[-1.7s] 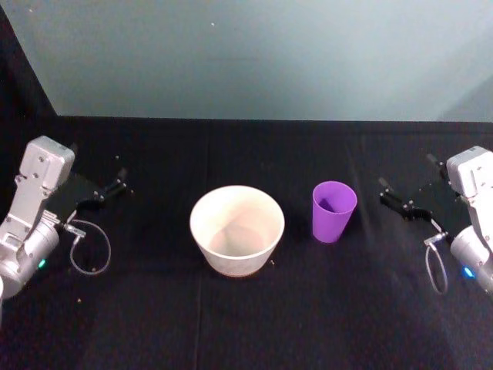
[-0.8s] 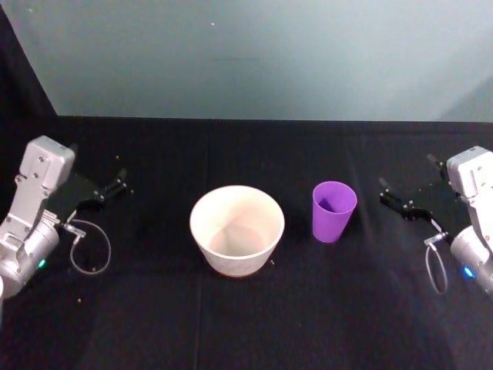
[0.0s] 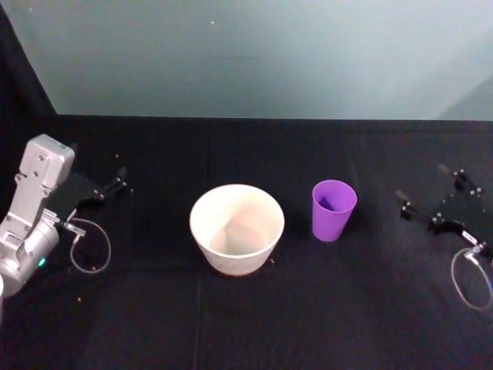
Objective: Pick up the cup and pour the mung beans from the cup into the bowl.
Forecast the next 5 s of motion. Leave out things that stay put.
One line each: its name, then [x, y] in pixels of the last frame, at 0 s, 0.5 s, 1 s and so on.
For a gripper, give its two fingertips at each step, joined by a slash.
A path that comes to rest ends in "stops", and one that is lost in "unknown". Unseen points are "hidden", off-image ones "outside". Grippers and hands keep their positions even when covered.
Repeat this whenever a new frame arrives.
purple plastic cup: [333, 210] [332, 207] [330, 207] [327, 211] [327, 213] [328, 213] [329, 212] [330, 210] [341, 192] [363, 150] [362, 133]
robot's right gripper: [399, 193]/[439, 167] [362, 210]/[392, 182] [337, 223]/[363, 192] [329, 231]/[352, 198] [317, 223]/[341, 189] [311, 217]/[336, 185] [306, 215]/[331, 183] [308, 211]/[328, 186] [315, 201]/[334, 176] [341, 152]/[364, 125] [340, 132]/[364, 103]

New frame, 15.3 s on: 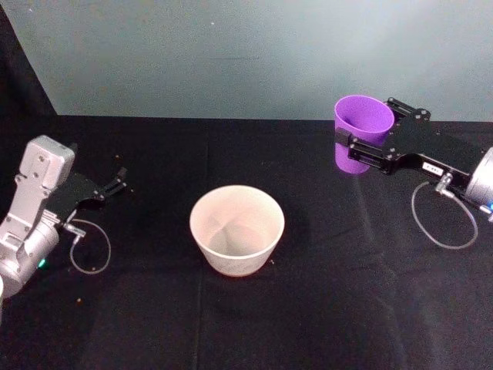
purple plastic cup: [361, 133] [362, 131] [362, 129] [336, 133] [312, 143] [293, 155] [283, 158] [282, 160] [281, 165] stops
green mung beans: hidden hidden hidden [332, 145] [320, 150] [303, 157] [285, 164] [286, 164] [279, 174] [258, 207] [240, 231]
robot's right gripper: [340, 131]/[365, 103] [340, 131]/[365, 103] [338, 131]/[362, 102] [313, 134]/[335, 106] [294, 158]/[310, 121] [280, 170]/[285, 132] [270, 175]/[270, 140] [269, 177]/[271, 141] [269, 186]/[262, 155] [268, 190]/[256, 165] [270, 185]/[254, 166]

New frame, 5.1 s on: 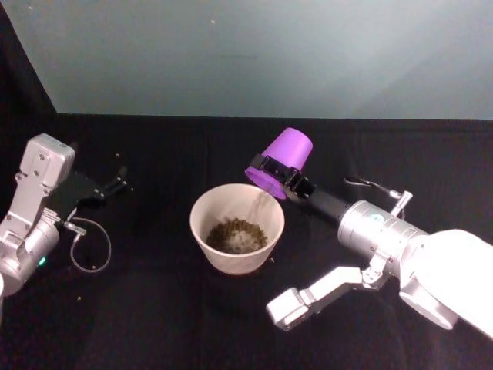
purple plastic cup: [280, 163] [280, 163] [303, 164] [326, 165] [340, 171] [338, 183] [335, 190] [331, 196] [329, 202] stops
robot's right gripper: [270, 184]/[254, 166] [271, 182]/[254, 166] [285, 174]/[281, 145] [321, 167]/[340, 133] [317, 178]/[340, 148] [317, 187]/[339, 161] [314, 194]/[335, 169] [312, 199]/[331, 175] [310, 203]/[330, 179] [308, 207]/[334, 174] [311, 190]/[339, 154]

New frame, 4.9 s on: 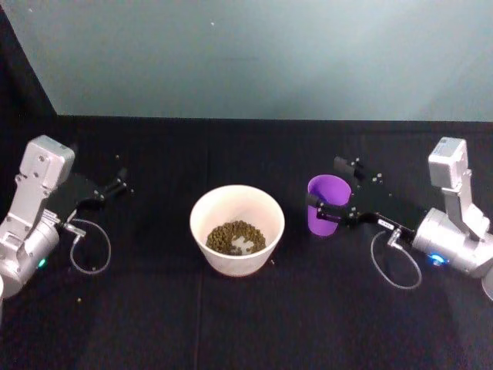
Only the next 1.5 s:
robot's right gripper: [309, 196]/[336, 161] [339, 158]/[375, 128] [397, 150]/[444, 134] [400, 150]/[447, 134]

